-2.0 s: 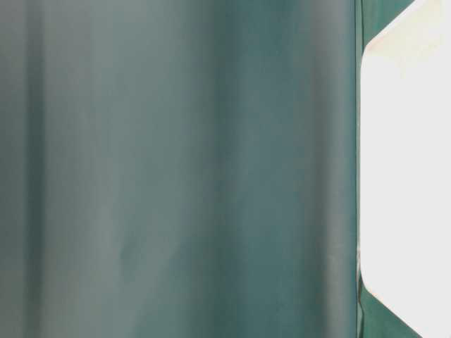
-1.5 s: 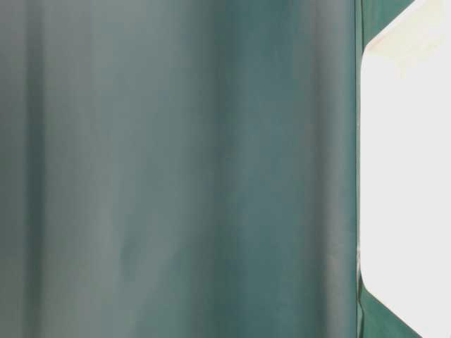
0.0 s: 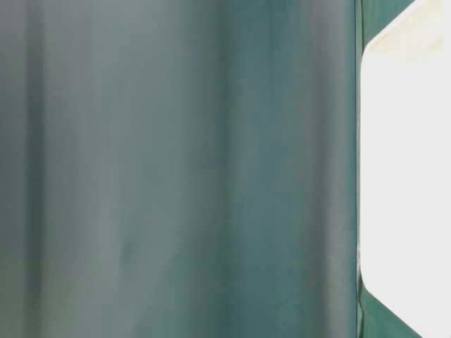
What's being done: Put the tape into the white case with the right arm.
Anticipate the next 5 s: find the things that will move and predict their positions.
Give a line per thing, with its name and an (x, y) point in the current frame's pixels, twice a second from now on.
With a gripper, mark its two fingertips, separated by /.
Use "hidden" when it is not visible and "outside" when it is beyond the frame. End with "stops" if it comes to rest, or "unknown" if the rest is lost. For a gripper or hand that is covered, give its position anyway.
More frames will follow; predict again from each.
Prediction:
robot's right gripper: outside outside outside outside outside/(428, 163) outside outside outside outside outside outside

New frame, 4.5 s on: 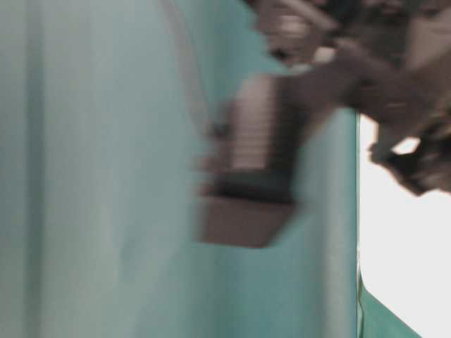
black tape roll: hidden hidden (409, 271) (357, 251) (377, 241) (398, 232) (405, 228) stops
robot's right gripper: outside outside (445, 286)/(438, 285) (344, 258)/(341, 255) (345, 250)/(342, 247) (359, 258)/(335, 238) (373, 205)/(348, 192) (360, 66)/(340, 66) outside outside outside

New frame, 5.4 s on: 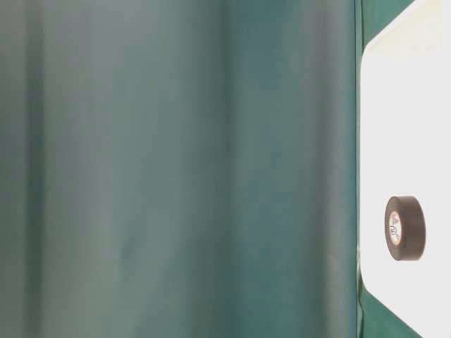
red tape roll: hidden hidden hidden hidden hidden hidden hidden hidden hidden (439, 2) (390, 40)
robot's right gripper: outside outside outside outside outside outside outside outside outside outside (361, 42)/(358, 42)

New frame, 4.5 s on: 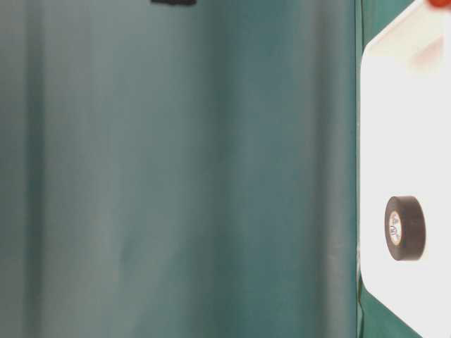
red tape roll: (440, 1) (390, 39) (365, 77) (384, 88) (403, 98) (407, 100) stops
robot's right gripper: outside (362, 41)/(359, 41) (353, 77)/(351, 76) (357, 80)/(355, 78) (365, 84)/(347, 70) (366, 29)/(348, 21) outside outside outside outside outside

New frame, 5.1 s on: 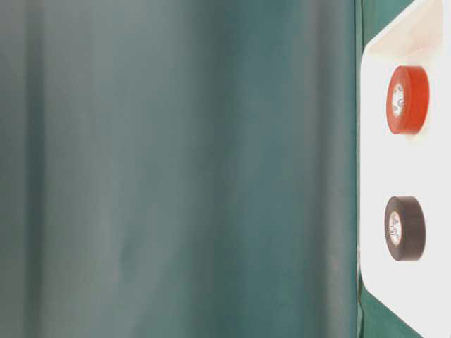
white tape roll: hidden hidden hidden hidden hidden hidden hidden hidden hidden (413, 65) (426, 72)
robot's right gripper: outside outside outside outside outside outside outside outside (436, 81)/(429, 84) (383, 62)/(379, 62) (381, 64)/(377, 64)

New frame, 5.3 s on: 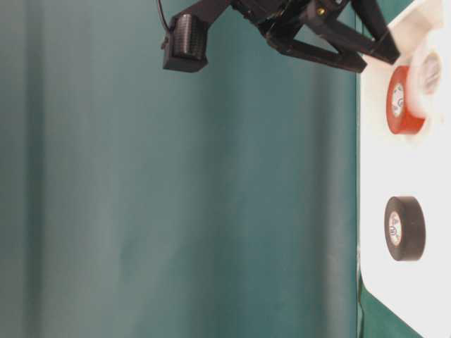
white tape roll: (433, 76) (433, 90) stops
robot's right gripper: (389, 61)/(374, 62) (411, 42)/(379, 46) outside outside outside outside outside outside outside outside outside

